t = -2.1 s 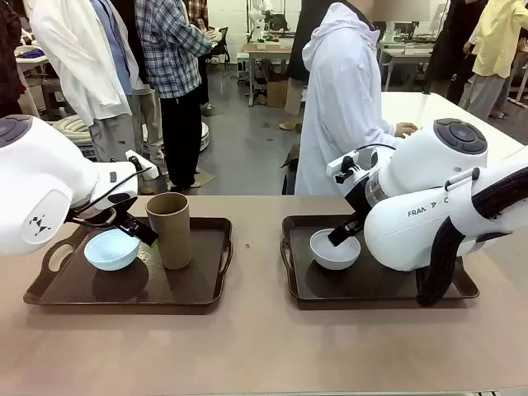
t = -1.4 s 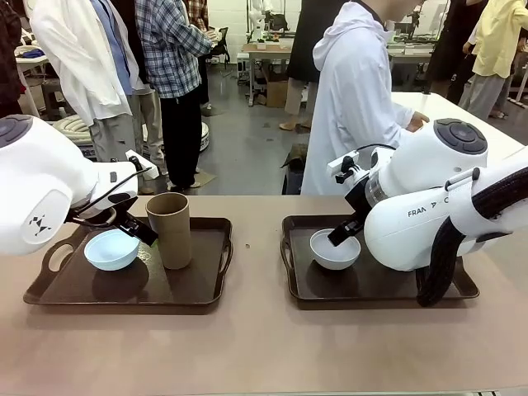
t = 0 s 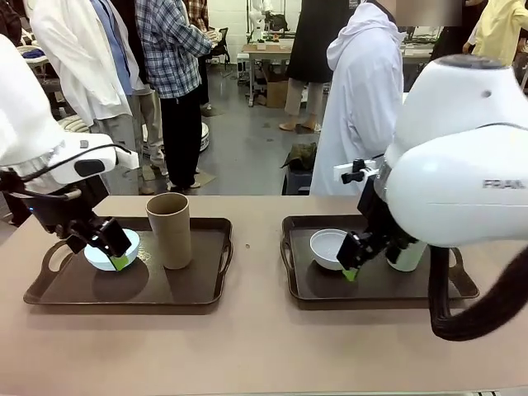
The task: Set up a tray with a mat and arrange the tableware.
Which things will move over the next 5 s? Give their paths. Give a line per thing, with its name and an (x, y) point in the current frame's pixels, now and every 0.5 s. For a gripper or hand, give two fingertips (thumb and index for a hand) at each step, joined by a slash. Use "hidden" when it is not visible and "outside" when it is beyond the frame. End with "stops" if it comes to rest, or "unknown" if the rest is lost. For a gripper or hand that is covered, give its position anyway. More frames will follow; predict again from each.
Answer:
beige cloth mat: hidden (433, 134) (429, 130) (419, 132) (405, 138) (387, 143) (354, 147) (317, 151) (324, 163) (350, 176) (355, 173)
hand on the left: outside (460, 144)/(462, 153) (449, 137)/(450, 146) (427, 133)/(426, 141) (403, 135)/(402, 138) (379, 138)/(381, 135) (340, 140)/(342, 136) (297, 142)/(299, 137) (300, 151)/(303, 146) (322, 165)/(323, 160) (322, 164)/(325, 159)
hand on the right: outside (423, 128)/(431, 130) (417, 118)/(426, 120) (409, 117)/(417, 118) (400, 122)/(406, 125) (388, 127)/(394, 131) (360, 130)/(366, 134) (328, 132)/(334, 136) (345, 149)/(351, 154) (375, 164)/(380, 168) (380, 160)/(386, 164)
robot's left gripper: (123, 264)/(86, 249) (119, 241)/(85, 232) (85, 203)/(69, 215) (72, 170)/(64, 199) (53, 186)/(45, 215) (36, 199)/(32, 225) (31, 210)/(25, 234) stops
robot's right gripper: (388, 261)/(348, 276) (431, 250)/(385, 257) (521, 219)/(490, 202) outside outside outside stops

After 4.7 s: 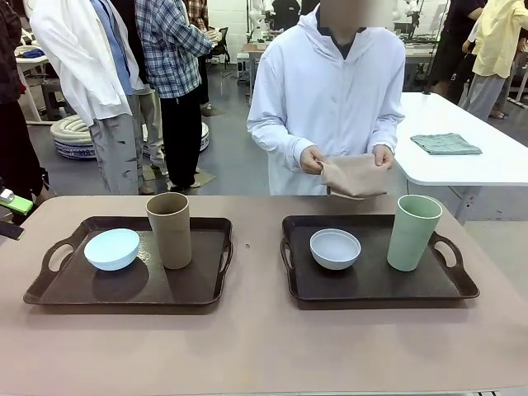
beige cloth mat: (355, 176) (356, 172) (351, 172) (339, 170) (337, 169) (340, 166) (341, 160) (349, 158) (353, 158) (352, 161) (349, 163)
hand on the left: (323, 167)/(325, 162) (322, 162)/(324, 158) (316, 162)/(319, 158) (303, 163)/(306, 158) (304, 159)/(307, 154) (317, 145)/(320, 141) (331, 130)/(334, 127) (349, 130)/(356, 128) (356, 134)/(365, 132) (352, 132)/(357, 128) (346, 133)/(349, 129)
hand on the right: (379, 163)/(385, 167) (380, 158)/(387, 163) (376, 158)/(383, 163) (365, 156)/(371, 160) (365, 157)/(372, 161) (370, 162)/(373, 167) (370, 160)/(368, 168) (367, 136)/(368, 143) (370, 134)/(373, 140) (367, 132)/(371, 138) (360, 132)/(361, 134)
robot's left gripper: (32, 210)/(27, 234) (32, 210)/(27, 234) (32, 210)/(27, 234) (32, 210)/(27, 234) (32, 210)/(27, 235) (48, 143)/(36, 169) (128, 143)/(99, 161) (193, 143)/(157, 156) (195, 143)/(159, 156) (240, 150)/(199, 163) (290, 175)/(246, 171)
robot's right gripper: outside outside outside outside outside outside outside outside outside outside (511, 216)/outside

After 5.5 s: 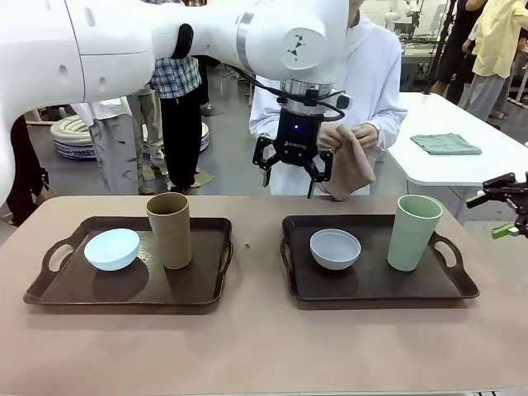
beige cloth mat: (346, 165) (350, 166) (347, 167) (339, 166) (331, 165) (337, 153) (341, 148) (335, 148) (330, 148) stops
hand on the left: (340, 135)/(344, 132) (317, 135)/(320, 131) (299, 134)/(302, 130) outside outside outside outside outside outside outside outside
hand on the right: (354, 134)/(351, 130) (379, 134)/(380, 136) (393, 138)/(394, 145) (379, 146)/(376, 154) (365, 153)/(358, 163) (351, 98)/(349, 93) (361, 105)/(359, 101) (354, 103)/(352, 99) (346, 98)/(344, 95) stops
robot's left gripper: (310, 199)/(269, 188) (325, 195)/(285, 182) (333, 190)/(293, 180) (332, 196)/(292, 186) (333, 211)/(293, 204) (343, 224)/(303, 219) (334, 227)/(296, 223) (335, 231)/(297, 226) stops
robot's right gripper: (476, 208)/(500, 237) (448, 210)/(468, 234) (440, 208)/(458, 229) (438, 209)/(456, 231) (429, 204)/(439, 224) (421, 208)/(428, 226) (412, 212)/(420, 230) (416, 212)/(422, 230) (430, 209)/(437, 228) (429, 225)/(442, 244) (419, 224)/(431, 244)

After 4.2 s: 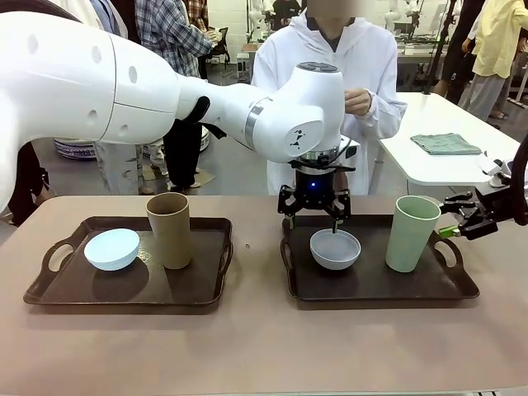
light grey bowl: (335, 249) (335, 249) (335, 249) (335, 249) (335, 249) (335, 249) (335, 249) (339, 250) (340, 248) (336, 226) (327, 179)
tall green cup: (411, 233) (406, 233) (402, 232) (400, 232) (399, 232) (394, 230) (390, 230) (390, 230) (393, 226) (406, 204) (427, 161)
beige cloth mat: (330, 148) (330, 148) (331, 148) (332, 150) (332, 150) (332, 150) (332, 153) (335, 162) (335, 168) (333, 163) (334, 151)
hand on the left: outside outside (338, 102)/(342, 98) (340, 102)/(344, 99) (339, 105)/(343, 102) (338, 104)/(343, 101) (338, 107)/(343, 105) (312, 106)/(317, 101) (289, 104)/(295, 98) (274, 99)/(280, 95) (261, 92)/(267, 88)
hand on the right: (346, 97)/(343, 94) (345, 97)/(343, 94) (344, 98)/(342, 95) (345, 99)/(343, 97) (345, 101)/(342, 99) (343, 105)/(341, 104) (346, 113)/(343, 116) (368, 115)/(364, 120) (390, 113)/(386, 119) (407, 101)/(403, 107) (412, 84)/(410, 91)
robot's left gripper: (336, 231)/(297, 227) (335, 232)/(296, 228) (335, 234)/(297, 230) (330, 238)/(293, 235) (328, 245)/(291, 242) (330, 248)/(293, 245) (326, 251)/(305, 250) (328, 250)/(312, 249) (321, 251)/(319, 251) (314, 224)/(312, 224) (295, 152)/(293, 152)
robot's right gripper: (434, 215)/(442, 234) (425, 227)/(439, 246) (412, 225)/(424, 245) (406, 231)/(418, 251) (399, 229)/(412, 251) (384, 229)/(397, 251) (375, 239)/(381, 250) (375, 234)/(386, 252) (377, 242)/(380, 246) (395, 206)/(408, 223) (416, 147)/(433, 164)

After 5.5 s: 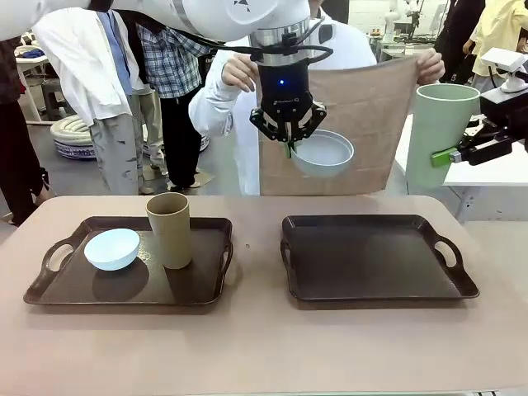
light grey bowl: (322, 153) (324, 152) (324, 153) (324, 153) (324, 153) (324, 153) (324, 153) (324, 153) (325, 158) (328, 186) (334, 215)
tall green cup: (439, 134) (439, 134) (439, 134) (439, 134) (439, 134) (439, 134) (439, 134) (439, 134) (437, 140) (429, 167) (420, 196)
beige cloth mat: (334, 133) (340, 149) (356, 200) (371, 230) (375, 254) (379, 279) (377, 271) stops
hand on the left: (253, 80)/(259, 76) (264, 107)/(269, 107) (286, 176)/(288, 177) (291, 211)/(291, 208) (283, 214)/(279, 219) (276, 218)/(268, 231) (278, 208)/(273, 214) (271, 198)/(264, 203) outside (267, 197)/(261, 204) outside
hand on the right: (419, 58)/(417, 65) (427, 47)/(425, 54) outside (486, 211)/(492, 220) (458, 218)/(467, 227) (431, 224)/(441, 234) (415, 210)/(422, 211) (372, 195)/(379, 197) (352, 195)/(358, 199) (361, 194)/(366, 199) (360, 194)/(365, 199)
robot's left gripper: (295, 156)/(293, 156) (296, 155)/(294, 155) (296, 155)/(294, 155) (296, 155)/(294, 155) (296, 155)/(294, 155) (296, 155)/(294, 155) (296, 155)/(294, 155) (296, 155)/(294, 155) (296, 155)/(294, 155) (303, 191)/(301, 191) (310, 219)/(308, 219)
robot's right gripper: (418, 146)/(433, 162) (417, 146)/(433, 162) (417, 146)/(433, 162) (417, 146)/(433, 162) (417, 146)/(433, 162) (417, 146)/(433, 162) (417, 146)/(433, 162) (417, 146)/(433, 162) (417, 146)/(433, 162) (410, 180)/(426, 197) (401, 206)/(416, 223)

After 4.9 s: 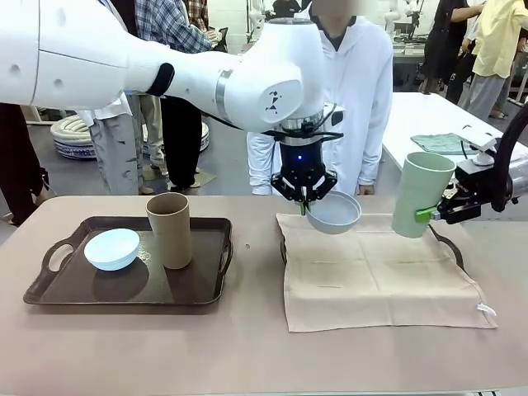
light grey bowl: (333, 213) (335, 226) (336, 235) (337, 240) (340, 248) (336, 250) stops
tall green cup: (421, 194) (415, 206) (411, 214) (408, 220) (402, 231) stops
green cloth mat: (446, 144) (446, 144) (446, 144) (446, 144) (446, 144) (446, 144) (446, 144) (446, 144) (444, 144) (436, 140) (419, 118)
hand on the left: outside outside outside outside outside (389, 153)/(387, 160) (419, 147)/(417, 156) (448, 142)/(448, 151) (458, 143)/(458, 150) (450, 144)/(450, 151) (434, 121)/(436, 129)
hand on the right: (361, 194)/(366, 199) (354, 194)/(359, 198) (348, 193)/(354, 197) (356, 178)/(362, 181) (378, 145)/(384, 146) (392, 136)/(399, 134) (406, 130)/(414, 127) (419, 128)/(427, 126) (427, 130)/(435, 130) (426, 127)/(434, 127) (413, 104)/(422, 102)
robot's left gripper: (310, 214)/(308, 214) (314, 236)/(312, 236) (314, 236)/(312, 236) (315, 245)/(313, 245) (320, 250)/(316, 250) (325, 249)/(311, 249) (335, 238)/(302, 237) (336, 215)/(296, 212) (324, 176)/(281, 174) (306, 145)/(260, 143) (306, 145)/(261, 142)
robot's right gripper: (403, 201)/(418, 219) (397, 220)/(409, 238) (397, 220)/(409, 238) (392, 228)/(404, 246) (389, 234)/(402, 256) (392, 236)/(406, 258) (423, 228)/(434, 248) (459, 201)/(453, 211) (467, 170)/(441, 177) (514, 153)/(475, 162) (515, 153)/(476, 161)

